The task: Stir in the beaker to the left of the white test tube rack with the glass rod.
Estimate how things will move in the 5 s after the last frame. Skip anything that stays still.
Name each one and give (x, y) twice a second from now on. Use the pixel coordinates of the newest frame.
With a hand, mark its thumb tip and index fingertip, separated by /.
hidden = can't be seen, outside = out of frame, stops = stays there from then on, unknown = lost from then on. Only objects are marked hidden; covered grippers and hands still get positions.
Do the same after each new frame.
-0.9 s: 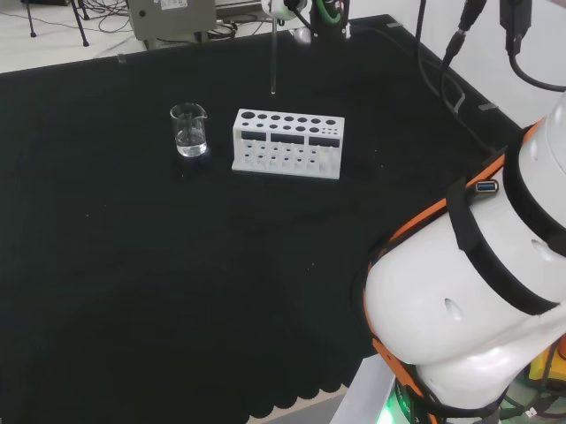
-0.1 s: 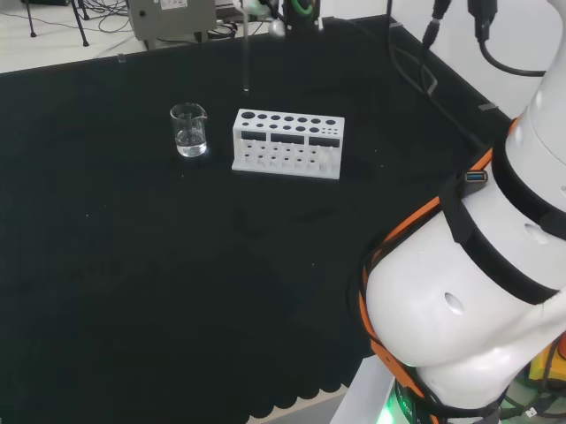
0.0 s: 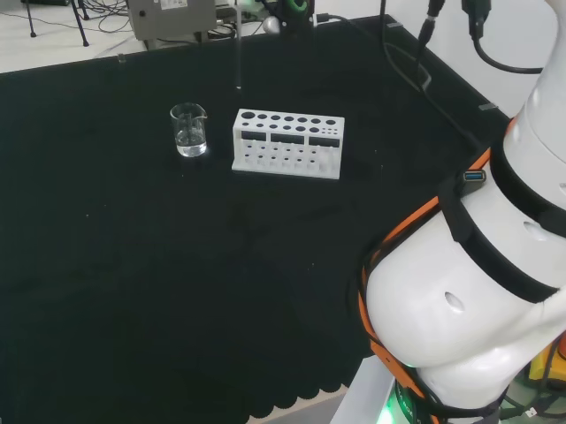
glass rod: (239, 35) (208, 37) (188, 48) (184, 58) (191, 62) (192, 60) (192, 69) (193, 79) (194, 88) (185, 93) (188, 94)
five-fingered robot hand: (240, 4)/(231, 0) (210, 4)/(201, 0) (188, 12)/(179, 3) (183, 20)/(173, 9) (190, 22)/(181, 13) (192, 20)/(183, 10) (192, 30)/(183, 16) (193, 40)/(183, 23) (194, 49)/(183, 33) (184, 57)/(174, 41) (187, 57)/(177, 42)

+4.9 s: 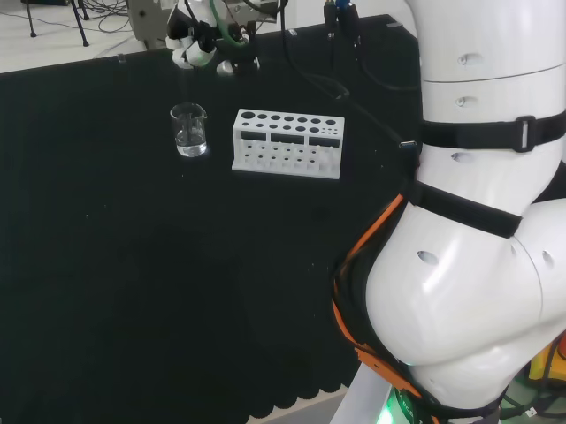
glass rod: (185, 95) (201, 91) (193, 94) (190, 92) (191, 92) (197, 96) (186, 97) (190, 99) (192, 98) (188, 95) (184, 94)
five-fingered robot hand: (183, 58)/(172, 42) (203, 54)/(194, 38) (193, 57)/(181, 42) (190, 55)/(179, 40) (191, 55)/(180, 40) (198, 60)/(187, 44) (186, 61)/(174, 45) (190, 63)/(179, 47) (192, 62)/(181, 47) (188, 59)/(177, 43) (184, 57)/(172, 42)

